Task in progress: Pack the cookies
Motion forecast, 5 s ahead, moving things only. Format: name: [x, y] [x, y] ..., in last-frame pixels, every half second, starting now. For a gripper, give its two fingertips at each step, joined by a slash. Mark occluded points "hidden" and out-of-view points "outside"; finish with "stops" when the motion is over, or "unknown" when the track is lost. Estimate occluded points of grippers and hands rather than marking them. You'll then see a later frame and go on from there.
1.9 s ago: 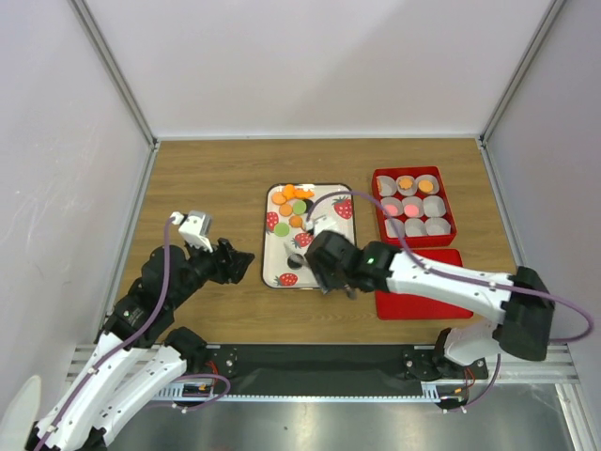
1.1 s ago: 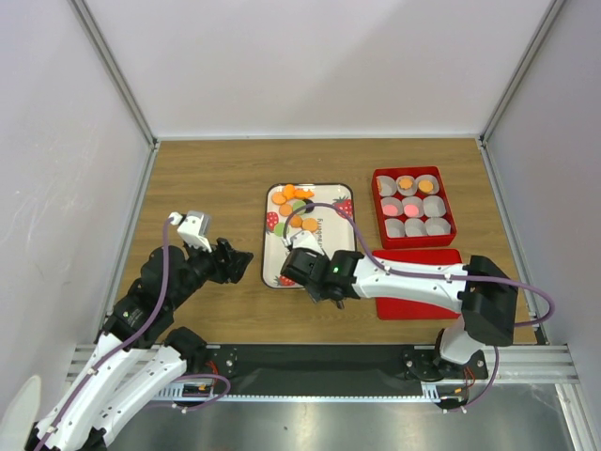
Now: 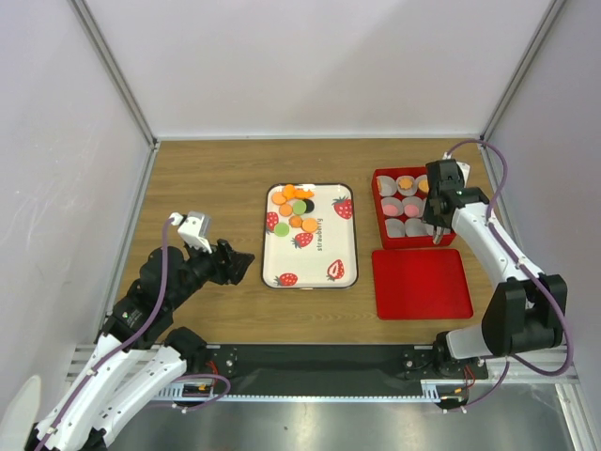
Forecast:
metal tongs: [436, 215] [433, 218] [433, 219] [433, 219] [433, 219] [427, 217] [401, 217] [343, 226] [324, 233] [323, 240] [326, 240]
robot's right gripper: [433, 220]/[444, 223] [431, 223]/[442, 226] [429, 222]/[440, 225] [430, 224]/[440, 226] [429, 225]/[443, 228] [427, 224]/[443, 228] [393, 221]/[409, 222] [343, 237]/[359, 234] [322, 241]/[338, 236] [322, 250]/[336, 244] [324, 251]/[339, 245]

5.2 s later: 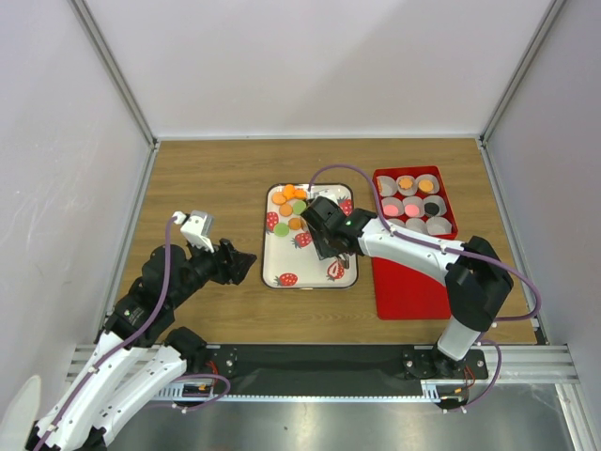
orange round cookie: [310, 225] [310, 225] [334, 199] [395, 196] [397, 210] [396, 226] [395, 228] [394, 230] [394, 231] hidden hidden
metal tongs: [327, 240] [327, 241] [350, 225] [402, 220] [405, 228] [404, 237] [403, 238] [402, 238] [397, 226] [357, 214] [313, 221]
robot's left gripper: [235, 250]/[255, 255] [235, 250]/[255, 255] [238, 251]/[258, 256] [254, 231]/[274, 235] [272, 224]/[291, 224] [275, 226]/[294, 227] [279, 228]/[298, 229] [280, 228]/[299, 229] [279, 227]/[299, 228] [270, 204]/[290, 204] [260, 200]/[280, 201]
robot's right gripper: [325, 251]/[339, 245] [327, 251]/[338, 247] [351, 232]/[363, 230] [401, 229]/[414, 230] [405, 241]/[418, 243] [403, 245]/[415, 247] [400, 242]/[412, 244] [400, 244]/[415, 247] [398, 234]/[414, 237] [333, 228]/[348, 227] [310, 235]/[324, 233]

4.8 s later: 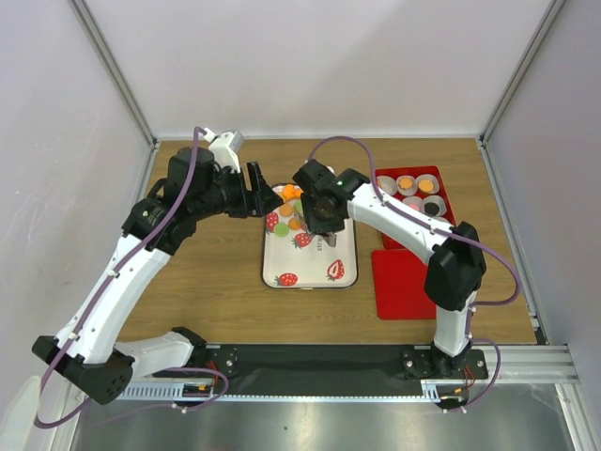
metal tongs: [315, 219] [309, 224] [304, 227] [303, 229] [306, 227] [313, 222] [329, 218] [337, 218] [373, 210] [410, 222] [418, 229]
robot's left gripper: [261, 200]/[281, 200] [259, 202]/[279, 201] [259, 202]/[279, 202] [260, 203]/[280, 202] [260, 203]/[280, 203] [259, 203]/[279, 203] [262, 204]/[281, 203] [264, 208]/[283, 208] [266, 209]/[284, 210] stops
robot's right gripper: [314, 234]/[328, 232] [308, 239]/[322, 236] [306, 242]/[319, 238] [307, 245]/[322, 240] [309, 245]/[321, 241] [319, 235]/[330, 232] [331, 233]/[342, 231] [338, 238]/[348, 236] [367, 223]/[378, 223] [413, 239]/[424, 241] [416, 238]/[425, 241]

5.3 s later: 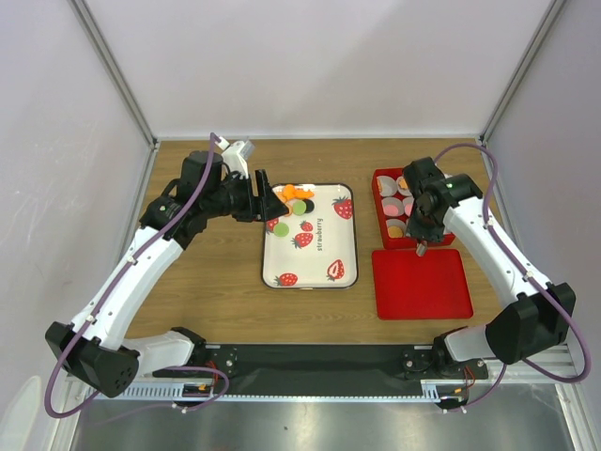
metal tongs: [418, 229] [357, 211] [311, 212] [293, 220] [288, 228] [287, 231] [288, 235] [303, 228] [337, 207] [404, 208] [434, 218]
robot's left gripper: [269, 209]/[287, 209] [269, 209]/[287, 209] [260, 206]/[279, 206] [254, 206]/[274, 206] [239, 205]/[260, 202] [230, 206]/[252, 202] [225, 208]/[246, 202] [225, 208]/[246, 203] [230, 213]/[250, 208] [236, 212]/[255, 207] [239, 213]/[258, 209]
robot's right gripper: [416, 240]/[426, 242] [359, 221]/[375, 222] [302, 229]/[320, 226] [293, 240]/[308, 235] [288, 245]/[302, 241] [289, 247]/[303, 242] [292, 250]/[304, 245] [301, 244]/[311, 240] [333, 223]/[344, 221] [401, 222]/[412, 224] [431, 233]/[442, 236]

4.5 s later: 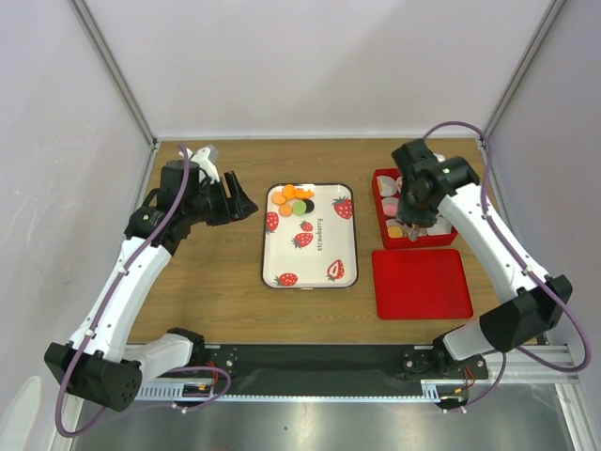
metal tongs: [409, 209] [436, 219] [437, 224] [437, 225] [438, 226] [421, 209] [403, 191] [303, 201] [230, 247] [218, 256] [218, 256]
robot's left gripper: [236, 212]/[256, 207] [239, 213]/[258, 209] [240, 213]/[259, 208] [240, 213]/[259, 208] [241, 213]/[260, 208] [241, 213]/[260, 208] [241, 210]/[260, 205] [231, 174]/[249, 167] [217, 194]/[234, 185] [211, 202]/[230, 192] [204, 155]/[224, 144]
robot's right gripper: [405, 223]/[416, 225] [431, 233]/[442, 236] [434, 235]/[444, 239] [433, 235]/[444, 239] [433, 236]/[446, 241] [433, 237]/[448, 242] [418, 210]/[428, 213] [295, 212]/[303, 211] [227, 258]/[236, 253] [214, 271]/[236, 253] [240, 232]/[268, 219]

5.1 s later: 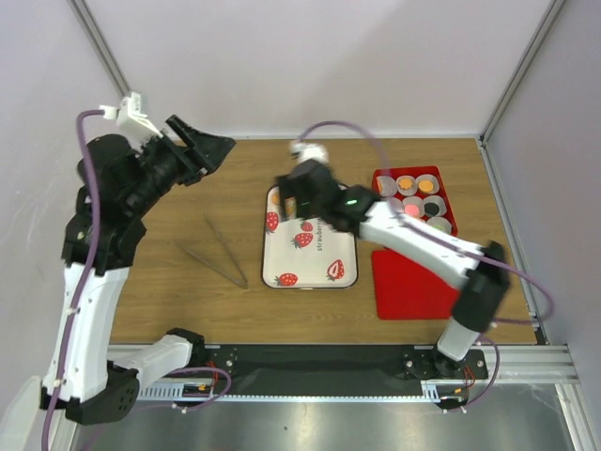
red box lid: [422, 284] [422, 284] [422, 284] [422, 284] [422, 284] [422, 290] [417, 295] [407, 288] [393, 276] [379, 264] [372, 248]
robot's left gripper: [216, 149]/[234, 139] [319, 222]/[337, 223] [367, 266]/[380, 270] [369, 267]/[379, 269] [370, 271]/[381, 272] [375, 274]/[377, 274] [373, 276]/[373, 276] [370, 269]/[370, 269] [346, 257]/[346, 257] [332, 247]/[332, 247] [321, 234]/[321, 234]
robot's right gripper: [281, 207]/[311, 202] [428, 231]/[454, 249] [435, 238]/[457, 259] [434, 240]/[457, 261] [432, 243]/[455, 263] [432, 244]/[455, 265] [432, 242]/[455, 263] [434, 235]/[457, 255] [429, 231]/[453, 250] [417, 236]/[444, 253] [398, 233]/[421, 248]

